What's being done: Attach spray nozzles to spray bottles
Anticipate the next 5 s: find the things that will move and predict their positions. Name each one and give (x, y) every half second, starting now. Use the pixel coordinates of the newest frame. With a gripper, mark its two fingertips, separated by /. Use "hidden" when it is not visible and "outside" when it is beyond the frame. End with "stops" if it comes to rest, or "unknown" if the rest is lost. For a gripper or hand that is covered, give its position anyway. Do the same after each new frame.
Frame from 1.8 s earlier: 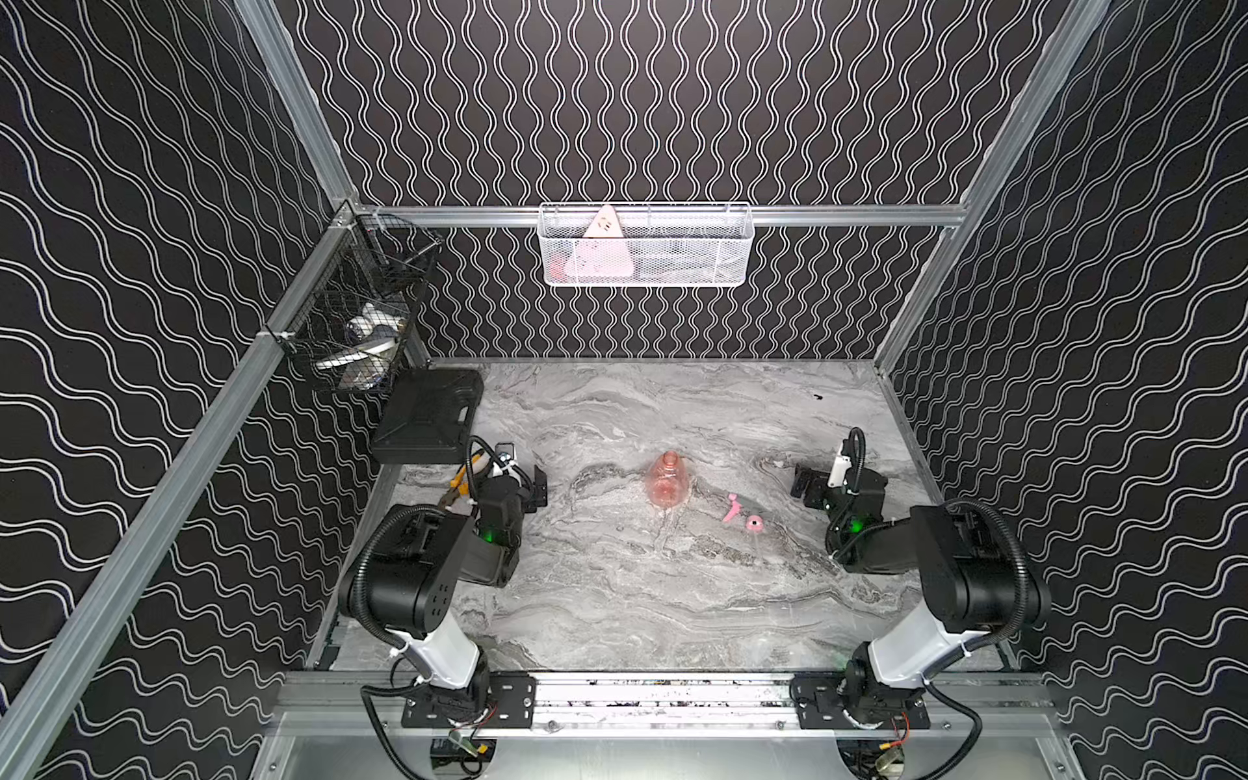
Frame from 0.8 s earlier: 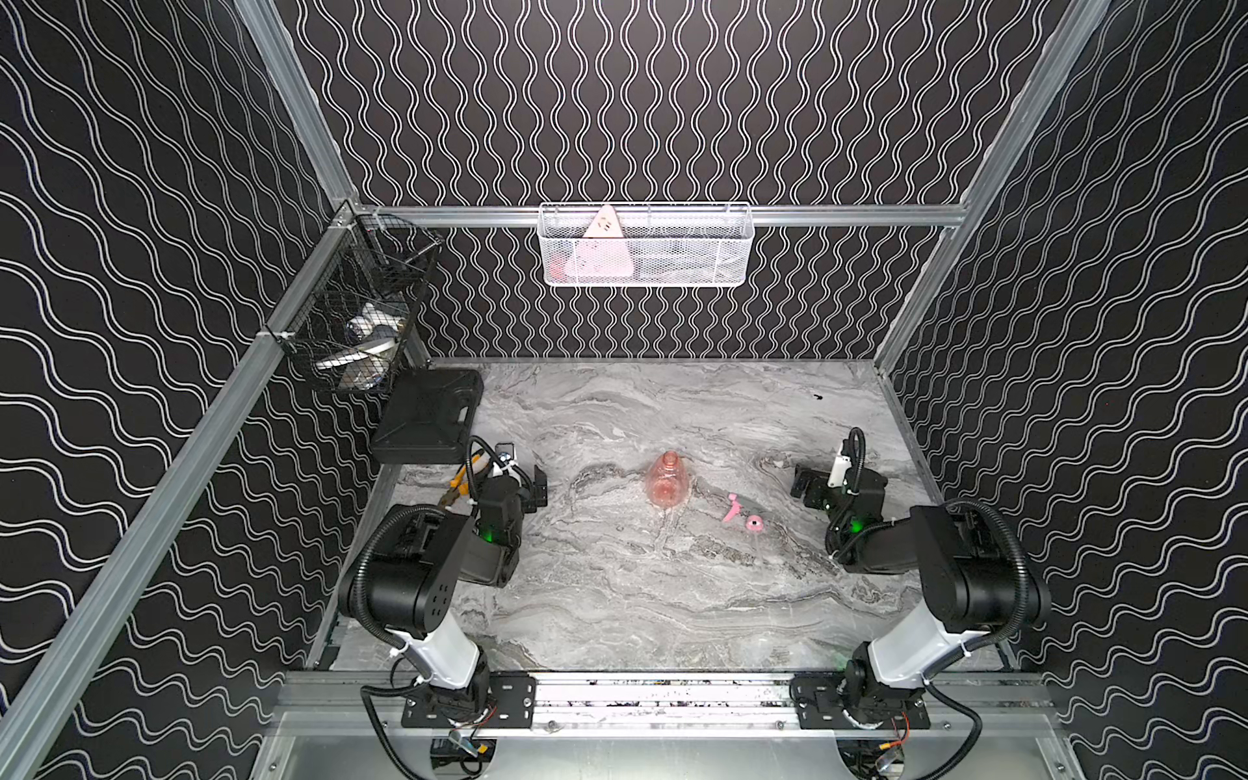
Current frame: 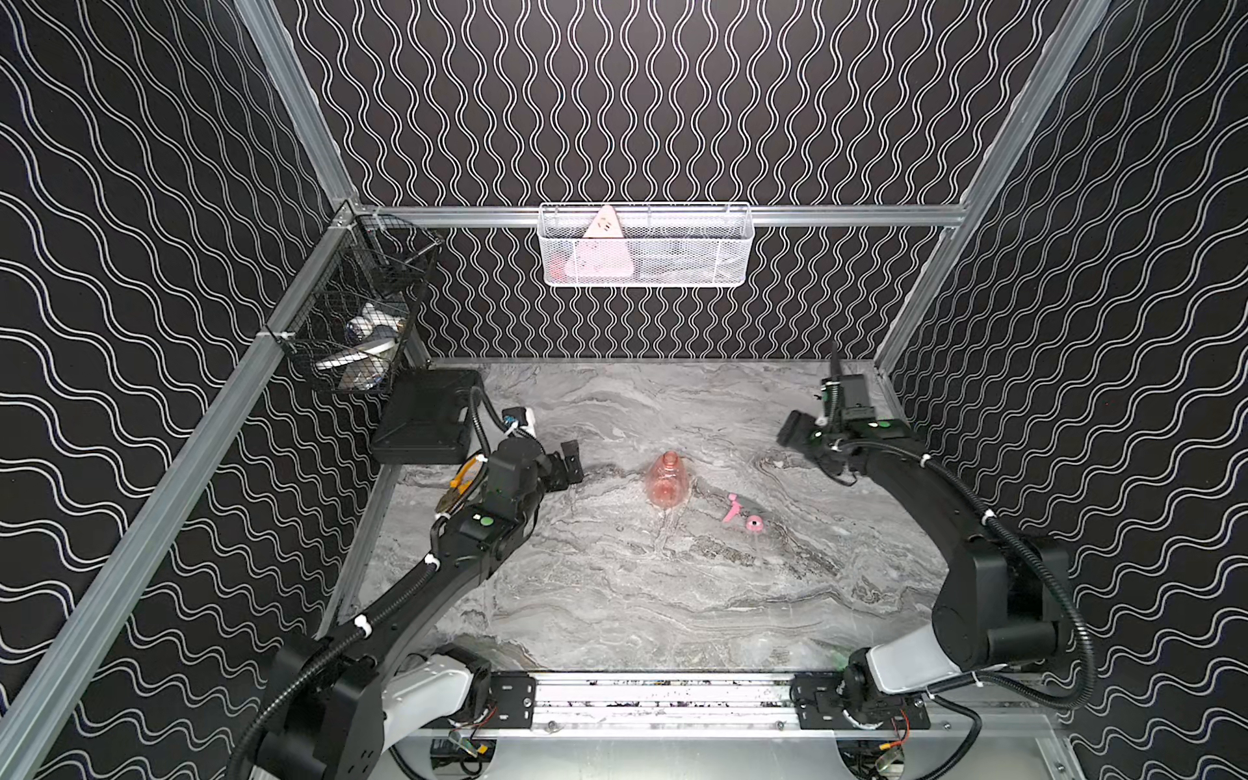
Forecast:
pink and grey spray nozzle: (745, 515) (745, 515) (743, 515) (746, 504) (755, 483) (760, 471) (766, 459) (768, 454) stops
robot's left gripper: (528, 451)/(577, 443) (541, 472)/(584, 458) (543, 475)/(586, 460) (546, 466)/(588, 453) (611, 480)/(651, 507) (643, 482)/(678, 516) (644, 473)/(682, 502) (644, 469)/(682, 492) (655, 468)/(689, 487) (663, 468)/(691, 484) (663, 475)/(700, 502)
robot's right gripper: (781, 434)/(815, 453) (744, 514)/(771, 521) (740, 518)/(763, 524) (742, 515)/(755, 518) (764, 473)/(776, 478) (769, 465)/(781, 470) (770, 458)/(782, 463) (768, 461)/(781, 466) (771, 458)/(783, 463) stops

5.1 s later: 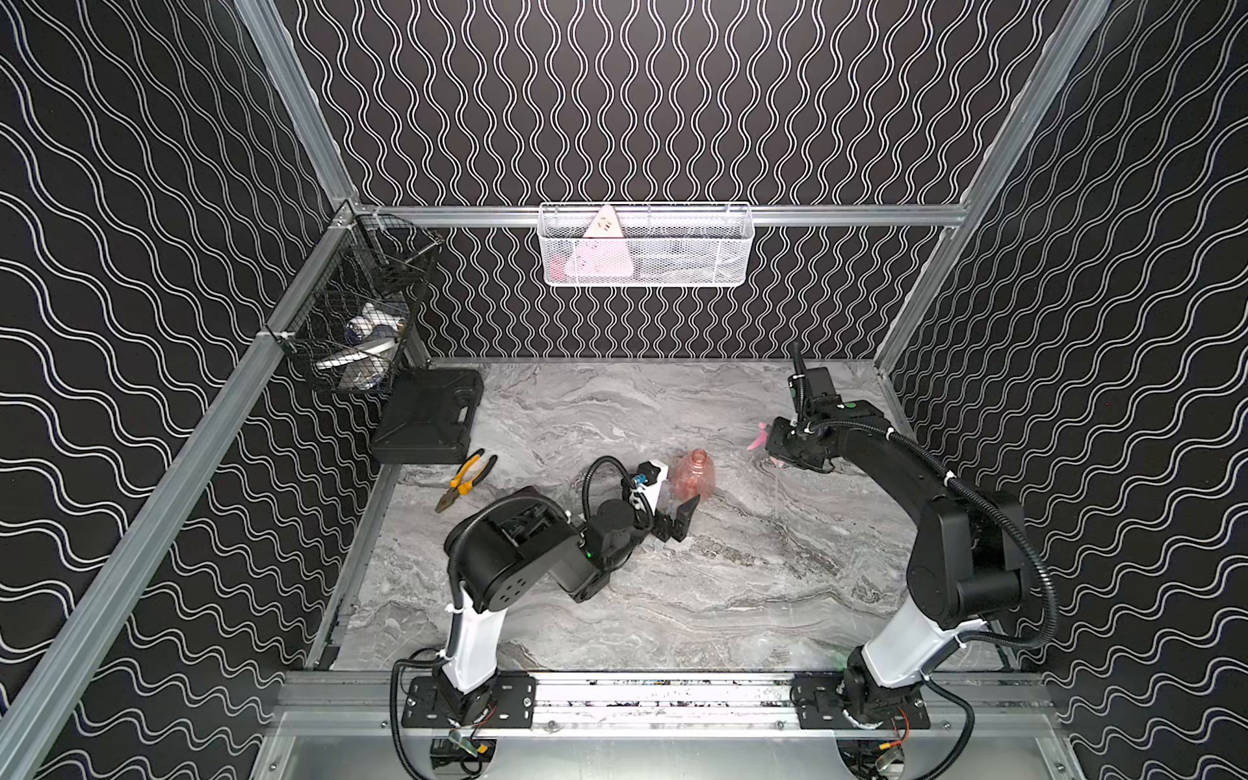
translucent pink bottle: (692, 476) (692, 476) (695, 477) (702, 479) (710, 481) (716, 484) (710, 486) (694, 474) (707, 487) (710, 499) (707, 508)
pink and grey spray nozzle: (772, 447) (772, 447) (768, 450) (764, 452) (746, 454) (733, 456) (733, 456) (768, 406) (777, 379) (771, 379) (764, 392)
robot's left gripper: (659, 472)/(698, 497) (665, 475)/(705, 494) (672, 473)/(711, 492) (683, 469)/(720, 489) (692, 471)/(729, 494) (701, 472)/(736, 496) (699, 476)/(729, 497) (692, 467)/(716, 485) (710, 484)/(730, 501) (695, 501)/(718, 522) (707, 497)/(729, 516)
robot's right gripper: (772, 450)/(785, 455) (772, 450)/(786, 456) (769, 453)/(782, 459) (767, 456)/(780, 461) (744, 456)/(756, 461) (731, 463)/(742, 468) (732, 463)/(743, 467) (763, 414)/(775, 422) (780, 394)/(792, 402) (770, 393)/(782, 401) (751, 397)/(763, 405)

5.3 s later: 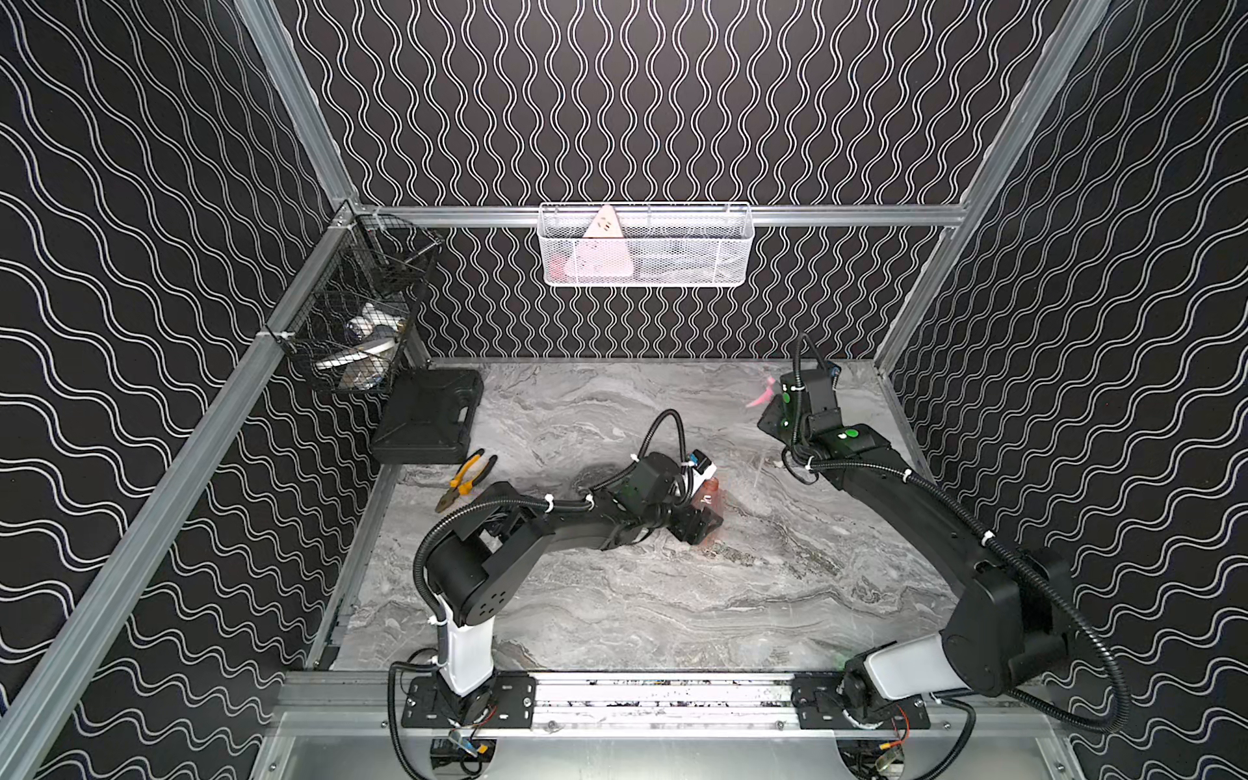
translucent pink bottle: (704, 511) (692, 513) (684, 521) (688, 519) (692, 517) (696, 515) (700, 506) (691, 494) (674, 484) stops
pink and grey spray nozzle: (772, 402) (778, 423) (778, 431) (779, 424) (779, 418) (780, 411) (751, 464) (732, 495) (731, 493) (730, 493) (734, 474)
robot's left gripper: (695, 500)/(721, 522) (682, 497)/(709, 521) (666, 508)/(702, 537) (670, 508)/(705, 537) (676, 509)/(707, 534) (686, 504)/(714, 530) (723, 491)/(743, 518) (676, 489)/(701, 508) (660, 488)/(686, 504) stops
robot's right gripper: (774, 410)/(787, 417) (781, 443)/(795, 450) (780, 443)/(794, 450) (779, 439)/(792, 446) (779, 438)/(793, 445) (783, 420)/(797, 428) (776, 370)/(792, 375) (760, 404)/(779, 410) (738, 477)/(760, 479) (730, 500)/(749, 500) (732, 495)/(744, 495)

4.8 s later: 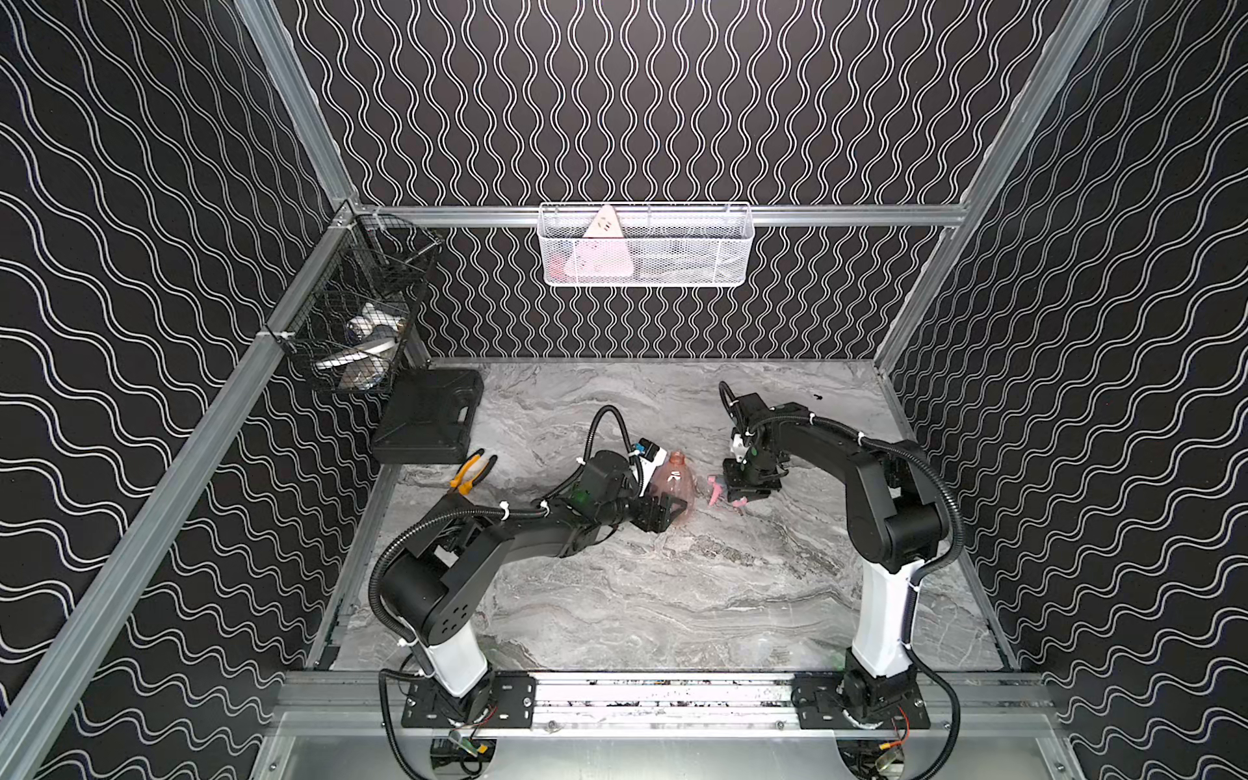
translucent pink bottle: (673, 484) (673, 478) (704, 480) (716, 489) (717, 488) (713, 471) (707, 465) (707, 467) stops
pink and grey spray nozzle: (727, 493) (745, 445) (768, 361) (743, 359) (729, 370) (723, 387) (714, 404) (715, 414) (721, 428) stops
robot's left gripper: (659, 490)/(685, 505) (661, 482)/(687, 498) (693, 483)/(714, 500) (704, 490)/(724, 508) (706, 488)/(725, 507) (702, 467)/(724, 487) (700, 461)/(723, 482) (693, 464)/(716, 486) (698, 469)/(721, 497) (694, 470)/(717, 499) (685, 464)/(710, 491)
robot's right gripper: (731, 500)/(743, 500) (747, 454)/(760, 456) (766, 371)/(778, 376) (739, 366)/(751, 370) (726, 376)/(739, 379) (721, 397)/(734, 398) (717, 404)/(734, 406) (721, 397)/(746, 400) (741, 361)/(781, 373) (696, 409)/(734, 410) (709, 417)/(739, 419)

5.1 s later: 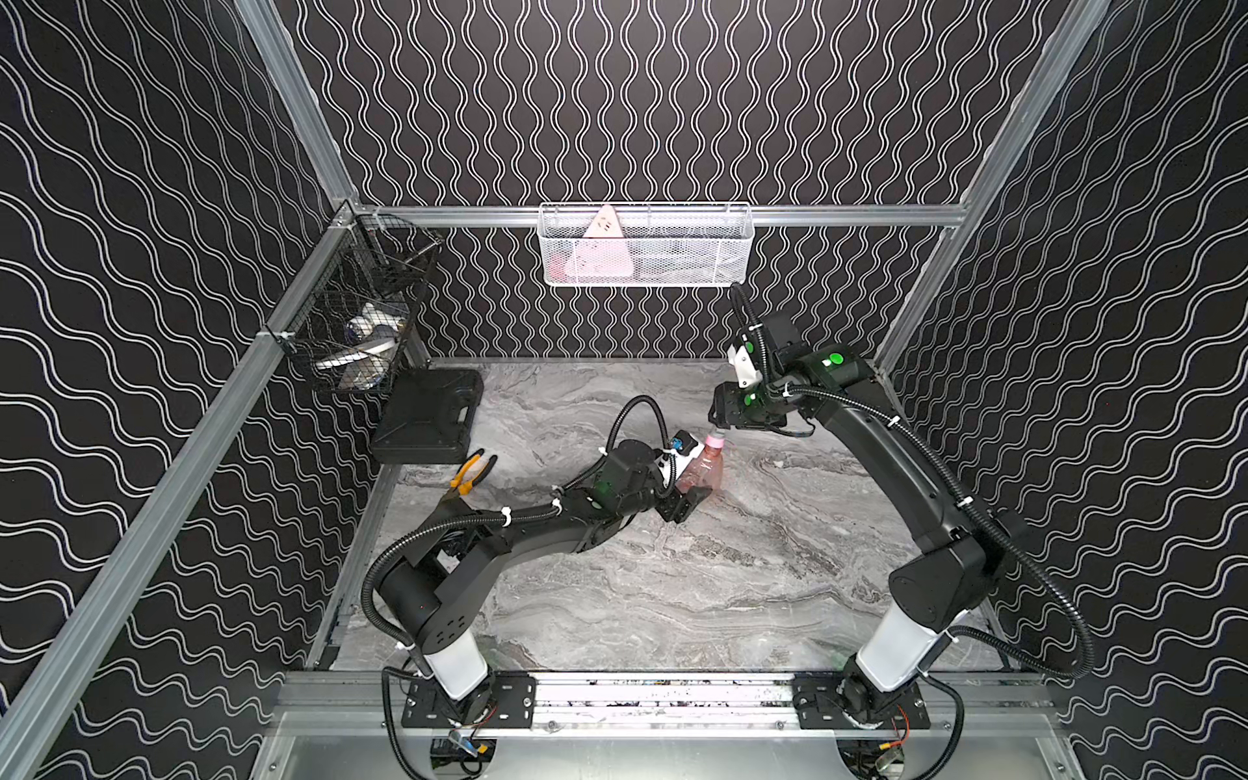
robot's right gripper: (709, 418)/(737, 419) (705, 426)/(715, 427) (703, 427)/(713, 430) (705, 435)/(713, 442) (708, 422)/(730, 439) (753, 398)/(783, 409) (746, 360)/(768, 369) (724, 366)/(729, 379) (716, 386)/(723, 391) (713, 406)/(726, 408) (704, 401)/(711, 401)

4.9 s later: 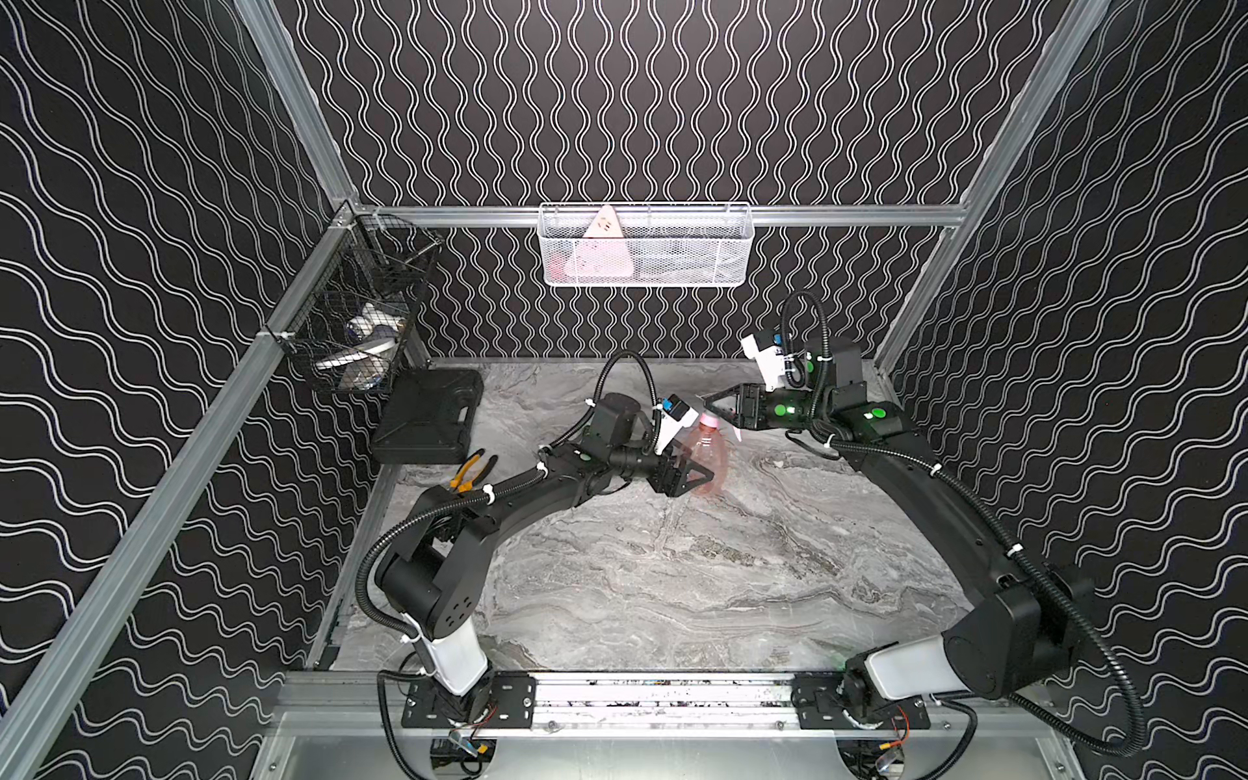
translucent pink bottle: (706, 460) (698, 460) (681, 470) (681, 483) (682, 498) (684, 515) (681, 528) (682, 537) stops
pink and grey spray nozzle: (714, 413) (708, 413) (692, 425) (708, 446) (718, 467) (726, 492) (731, 505) stops
robot's left gripper: (693, 455)/(711, 475) (685, 457)/(705, 478) (669, 465)/(692, 485) (670, 469)/(693, 490) (670, 489)/(693, 510) (671, 496)/(696, 520) (676, 489)/(691, 500) (671, 426)/(712, 455) (640, 492)/(678, 521) (659, 517)/(697, 552) (655, 533)/(690, 571)
robot's right gripper: (705, 402)/(716, 402) (698, 400)/(703, 399) (682, 415)/(688, 413) (705, 426)/(712, 426) (711, 450)/(717, 451) (722, 473)/(726, 476) (724, 494)/(728, 499) stops

